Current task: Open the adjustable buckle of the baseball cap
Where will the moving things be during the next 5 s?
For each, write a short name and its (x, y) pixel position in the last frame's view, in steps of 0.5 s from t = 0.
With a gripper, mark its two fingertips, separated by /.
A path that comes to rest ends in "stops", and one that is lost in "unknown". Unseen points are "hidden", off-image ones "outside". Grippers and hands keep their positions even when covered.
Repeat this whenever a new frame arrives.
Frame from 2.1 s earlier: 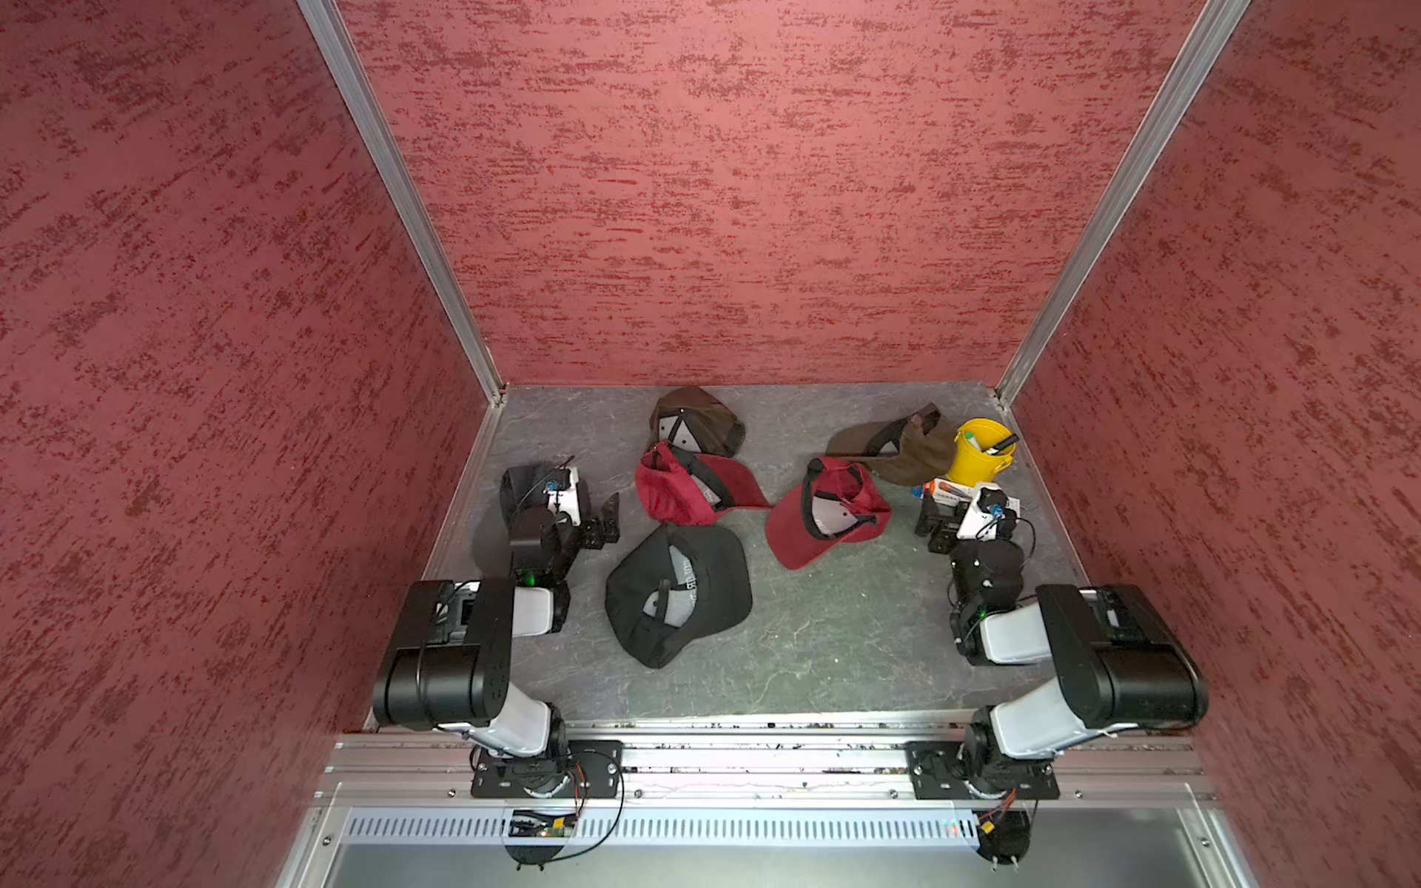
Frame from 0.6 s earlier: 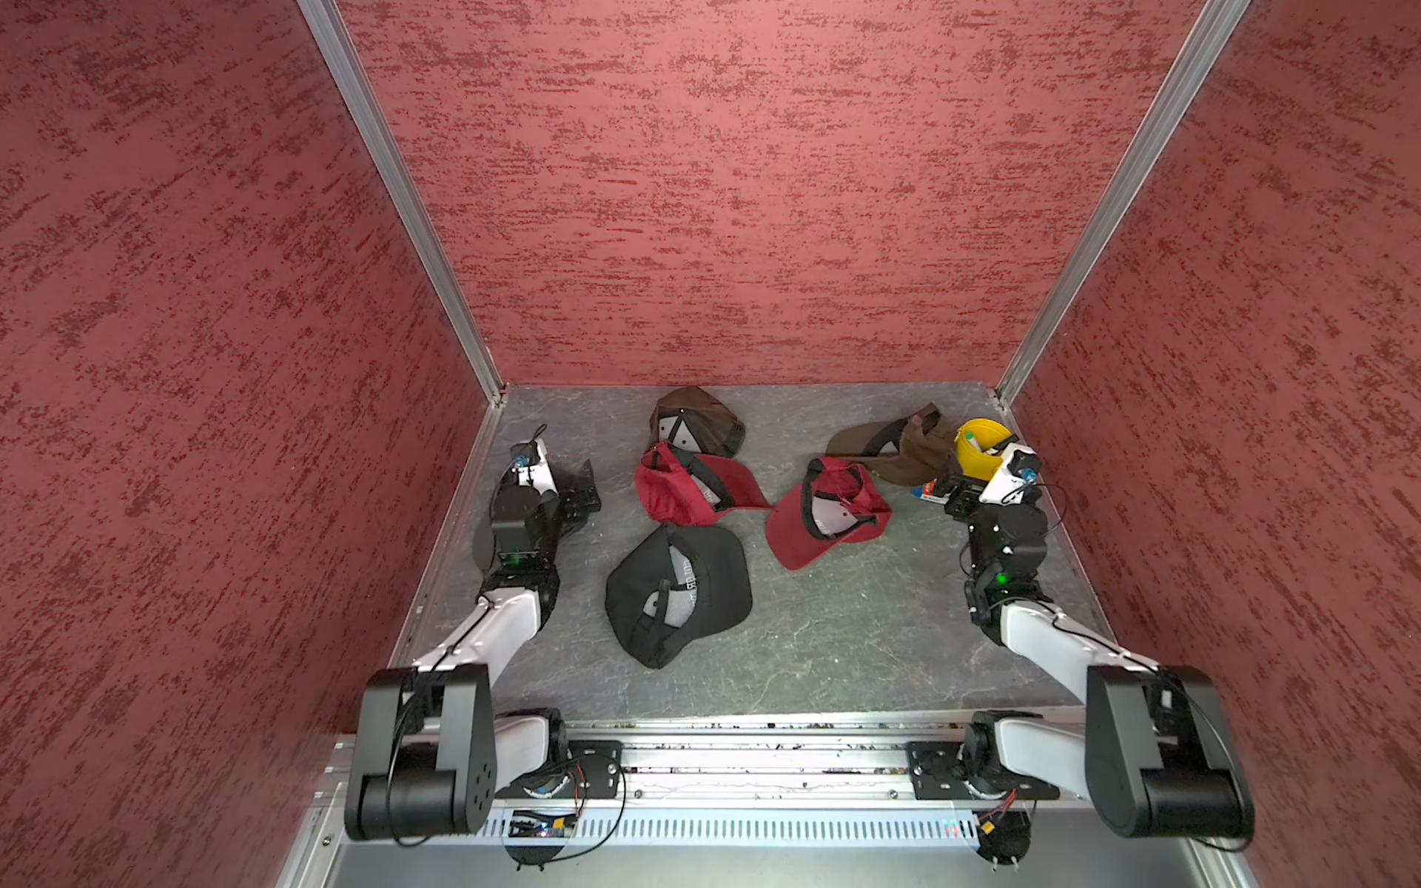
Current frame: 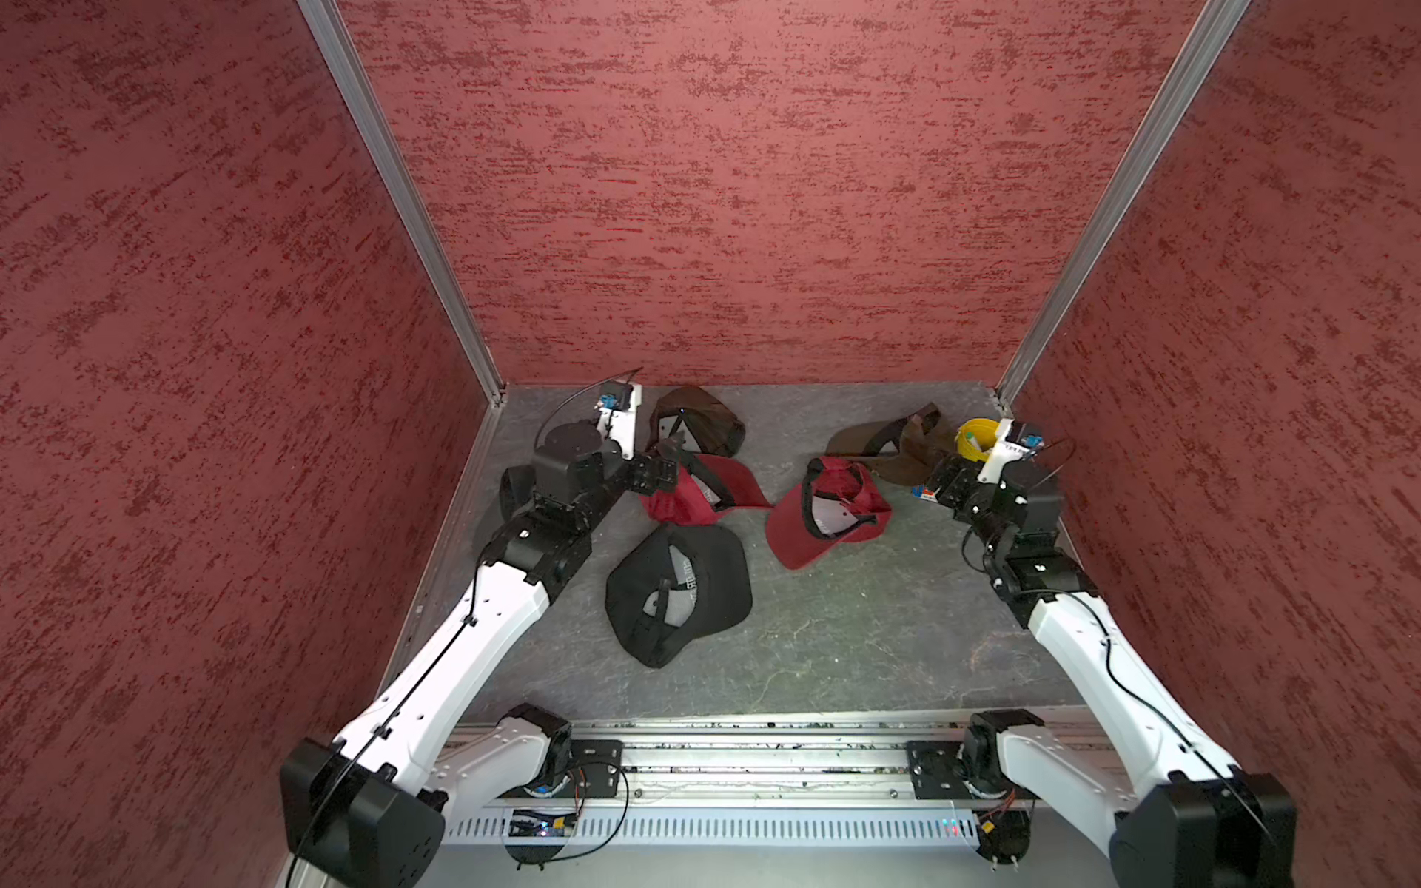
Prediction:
red baseball cap with white lettering: (828, 511) (828, 511) (827, 511) (821, 517) (817, 534) (819, 544) (819, 552) (819, 554) (819, 558) (816, 562) (808, 568)
robot's left gripper: (622, 419)/(681, 435) (690, 426)/(743, 451) (692, 435)/(744, 464) (704, 408)/(756, 442) (734, 404)/(779, 448) (781, 440)/(806, 499) (803, 475)/(814, 525) (803, 483)/(811, 520) (809, 496)/(810, 505) stops
robot's right gripper: (930, 449)/(971, 464) (846, 513)/(884, 522) (839, 511)/(876, 511) (848, 511)/(854, 510) (849, 502)/(850, 502) (841, 512)/(842, 512) (838, 511)/(839, 511) (834, 512)/(835, 512) (830, 514)/(831, 514) (825, 513)/(834, 506) (834, 515)/(859, 494)

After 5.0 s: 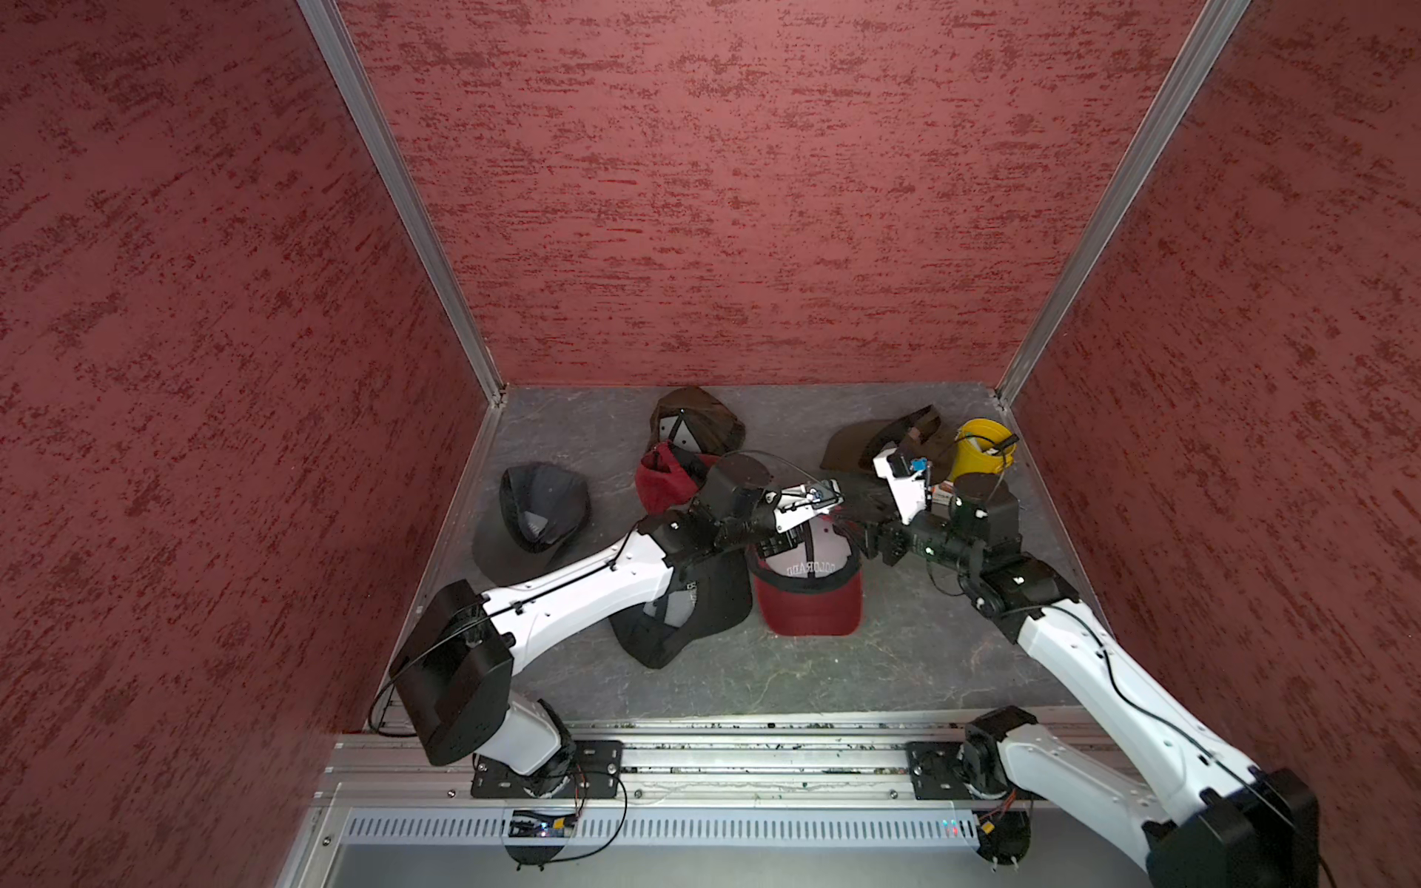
red baseball cap with white lettering: (808, 568) (815, 548) (829, 546) (843, 544) (848, 544) (853, 543) (861, 543) (860, 549) (855, 550) stops
robot's left gripper: (810, 505)/(811, 507) (816, 487)/(817, 488) (827, 472)/(828, 473) (840, 484)/(840, 485) (834, 475)/(855, 502) (849, 456)/(871, 485) (879, 456)/(896, 479) (882, 473)/(884, 477) (876, 479)/(877, 479) (859, 476)/(878, 502) (810, 470)/(832, 496)
robot's right gripper: (834, 515)/(859, 494) (853, 518)/(882, 494) (845, 501)/(871, 479) (859, 479)/(872, 470) (868, 473)/(869, 472) (868, 474)/(868, 473) (866, 477)/(867, 476) (864, 481)/(864, 480) (862, 478)/(863, 478) (856, 479)/(858, 478) (850, 472)/(851, 471)

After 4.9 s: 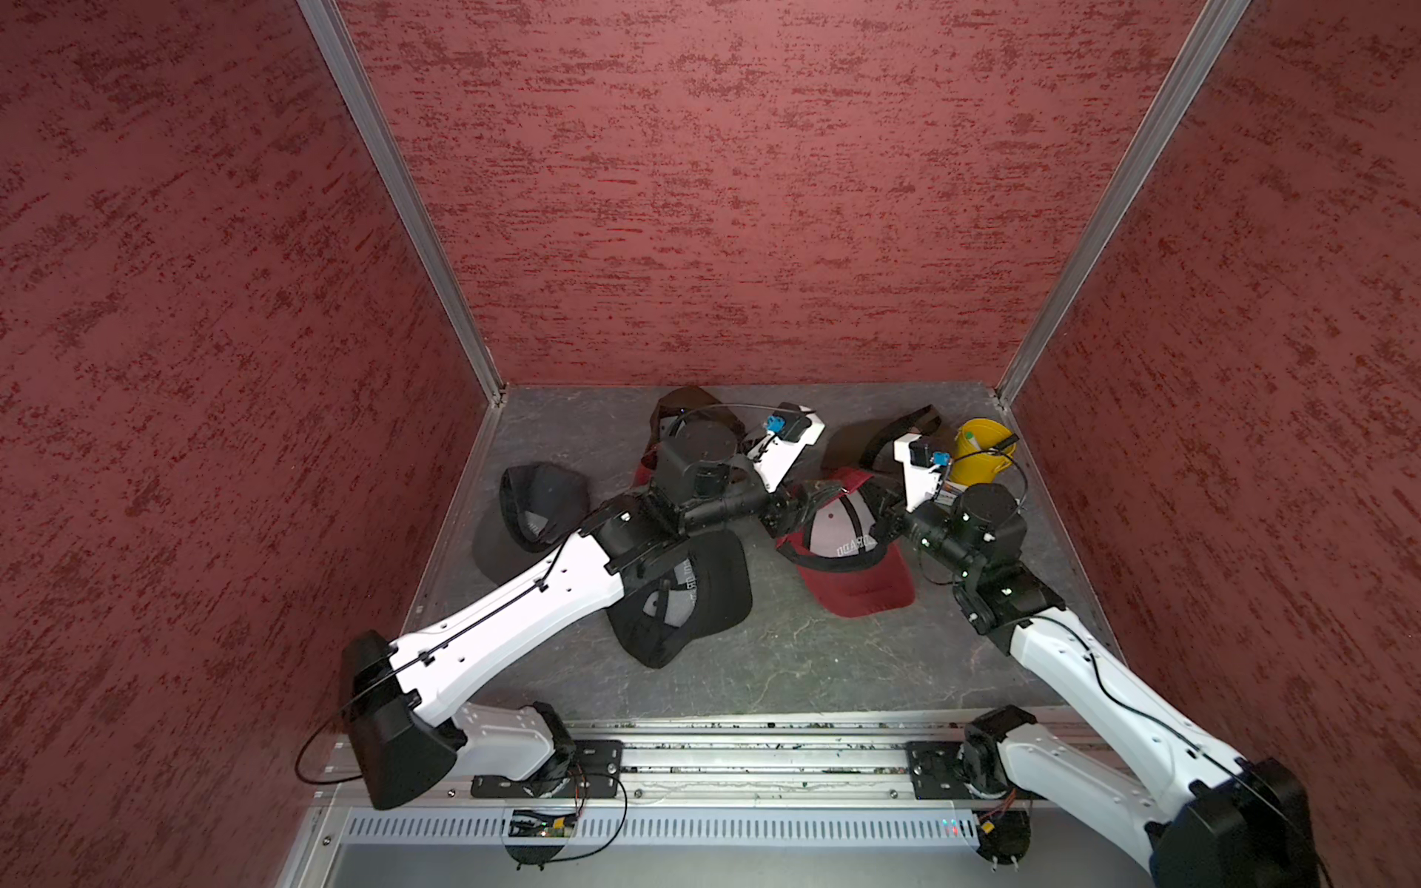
robot's left gripper: (818, 458)/(841, 486) (818, 505)/(836, 528) (817, 502)/(838, 528) (817, 502)/(839, 530) (819, 498)/(833, 516) (827, 518)/(828, 519) (831, 518)/(831, 519) stops
robot's right gripper: (851, 475)/(852, 474) (845, 474)/(845, 473) (841, 478)/(842, 478) (839, 483)/(839, 483) (836, 487)/(837, 486) (835, 494)/(836, 493) (851, 501)/(865, 487) (840, 509)/(855, 491) (835, 502)/(840, 496) (840, 491)/(840, 490) (847, 478)/(848, 478)

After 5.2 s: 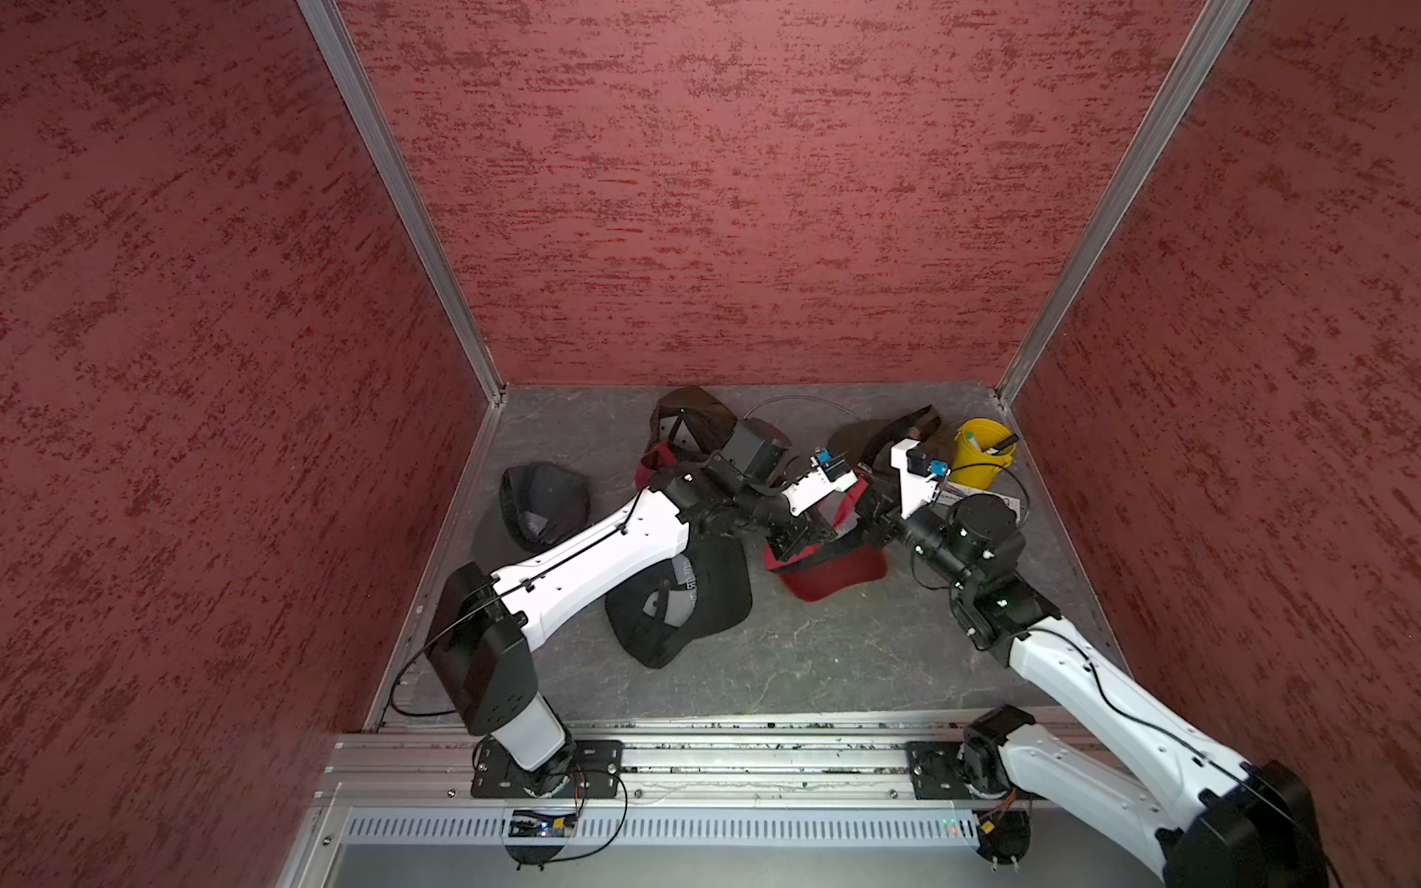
red baseball cap with white lettering: (828, 537) (839, 502) (844, 473) (849, 466) (865, 465) (886, 457) (877, 473) (902, 504) (921, 546) (923, 580) (910, 593)
robot's left gripper: (832, 535)/(833, 536) (816, 488)/(836, 517) (818, 476)/(847, 510) (862, 509)/(891, 541) (871, 499)/(901, 521) (878, 498)/(879, 499) (870, 500)/(872, 501) (890, 515)/(891, 516) (916, 563)/(917, 563) (892, 582)/(896, 580) (857, 605)/(875, 593)
robot's right gripper: (847, 475)/(847, 474) (861, 450)/(862, 450) (880, 425)/(881, 425) (882, 421)/(882, 421) (886, 421)/(886, 422) (885, 419)/(886, 419) (891, 409)/(909, 415) (921, 419)/(959, 421) (941, 450)/(978, 453) (921, 464)/(957, 466) (910, 477)/(945, 480)

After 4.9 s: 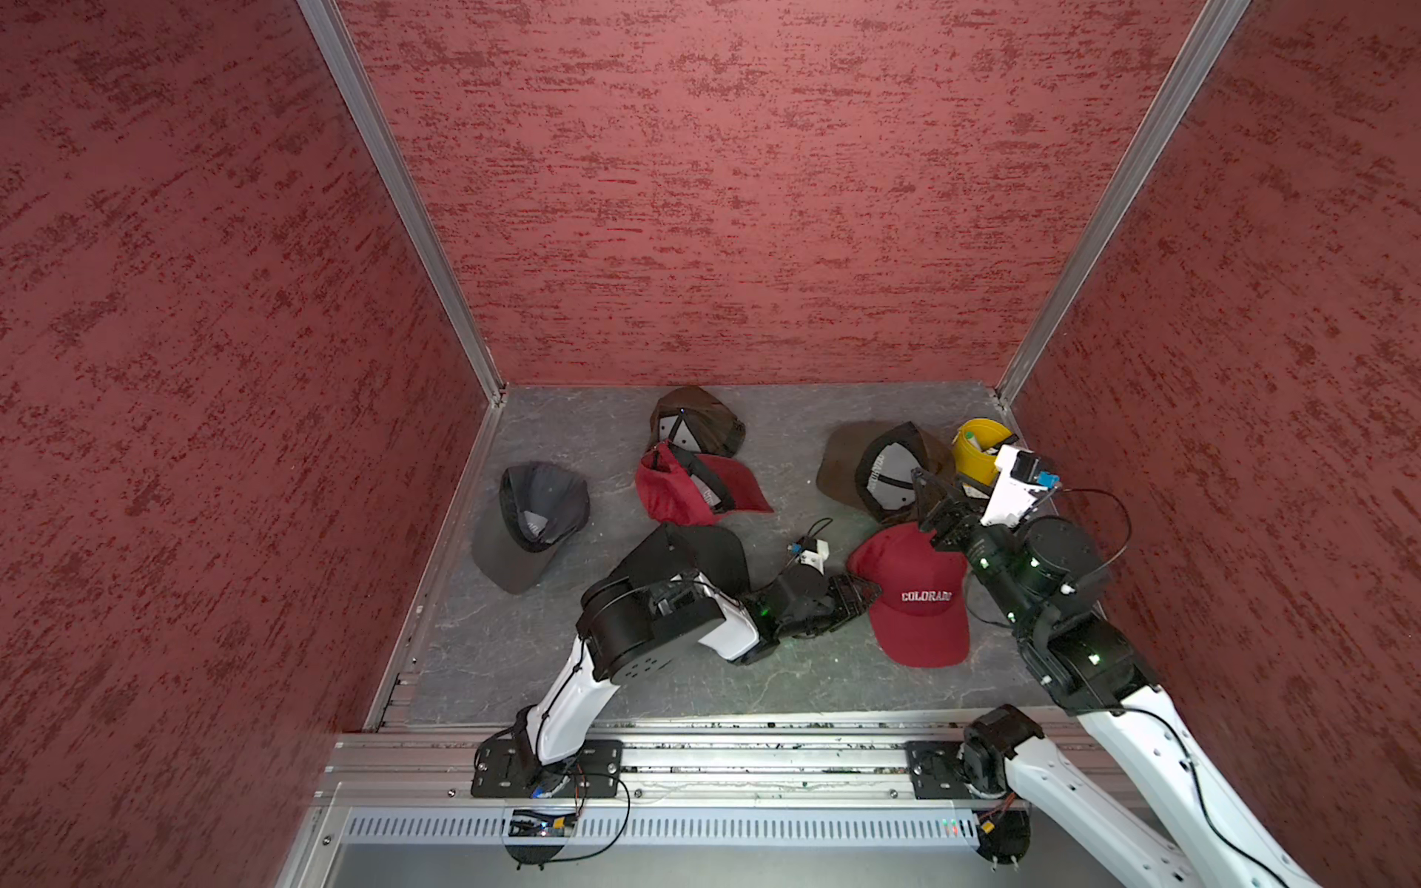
brown baseball cap: (884, 471) (884, 471) (886, 472) (887, 472) (890, 472) (893, 471) (893, 471) (906, 452) (895, 436) (870, 423) (842, 429)
robot's left gripper: (863, 601)/(880, 591) (838, 601)/(868, 584) (851, 490)/(888, 493) (895, 456)/(926, 458) (913, 451)/(941, 450) (931, 454)/(937, 454) (929, 444)/(930, 444) (939, 397)/(941, 397) (919, 381)/(921, 381) (882, 350)/(884, 350) (852, 365)/(855, 365)
robot's right gripper: (913, 474)/(948, 477) (901, 481)/(939, 485) (916, 458)/(962, 466) (955, 454)/(1005, 468) (962, 451)/(1011, 465) (954, 451)/(1001, 463) (958, 460)/(1004, 472) (950, 471)/(995, 482) (944, 477)/(990, 485) (906, 493)/(942, 484) (864, 504)/(901, 479)

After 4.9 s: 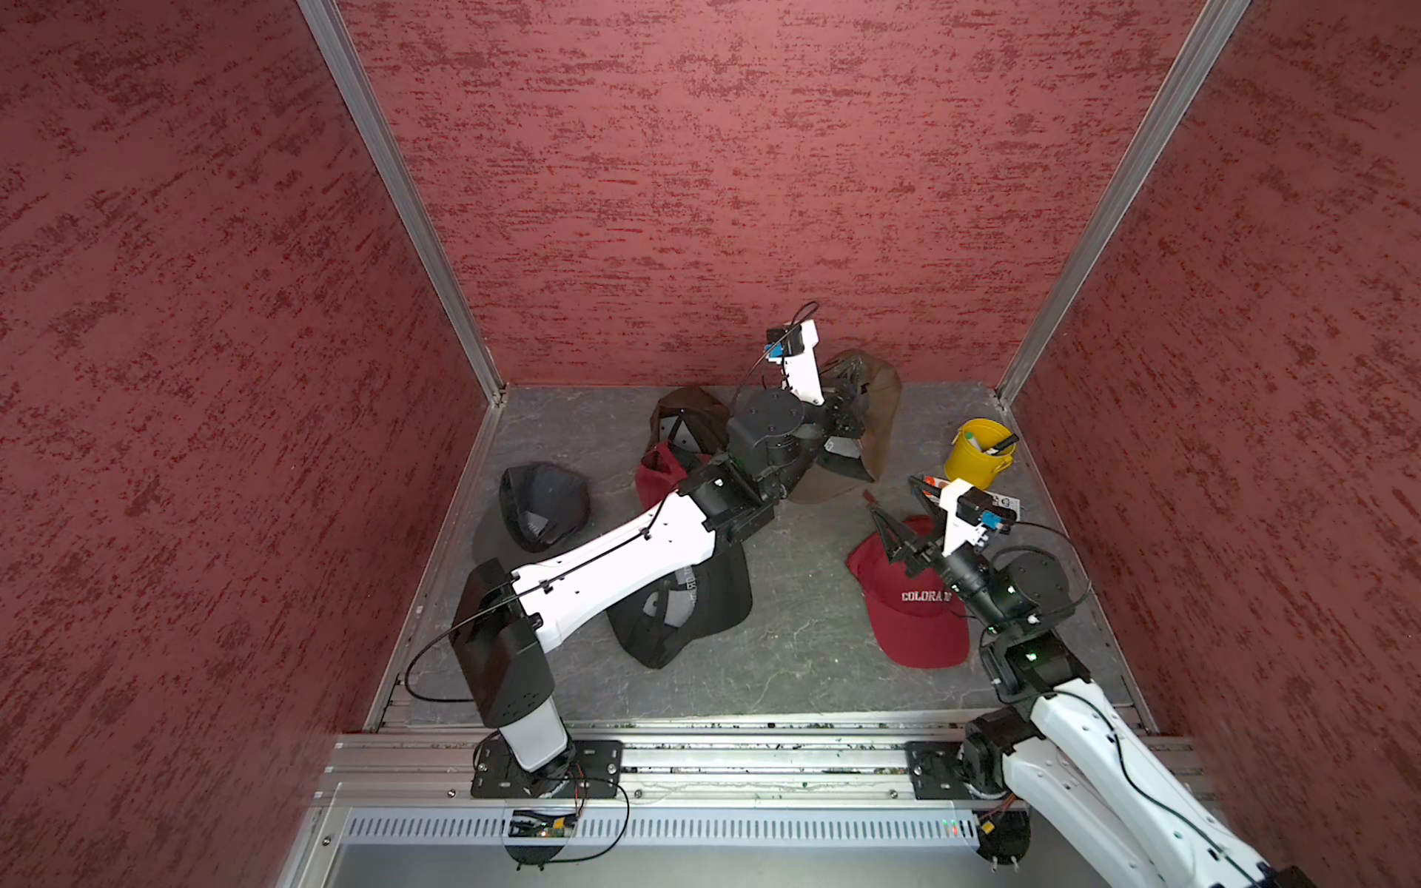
brown baseball cap: (844, 426) (833, 442) (833, 448) (839, 460) (843, 452) (840, 445) (844, 464) (835, 480) (835, 486) stops
robot's left gripper: (856, 360)/(859, 360) (841, 367)/(843, 367) (838, 381)/(840, 381) (812, 402)/(818, 400) (808, 435)/(835, 429) (818, 460)/(855, 473) (818, 455)/(853, 481) (828, 409)/(863, 427) (848, 416)/(874, 428) (859, 420)/(866, 423) (846, 423)/(854, 426)
robot's right gripper: (870, 505)/(905, 481) (839, 502)/(877, 479) (854, 473)/(882, 463) (884, 460)/(885, 460) (886, 432)/(887, 432) (874, 396)/(875, 396) (864, 410)/(865, 410) (863, 424)/(863, 424) (857, 433)/(858, 433) stops

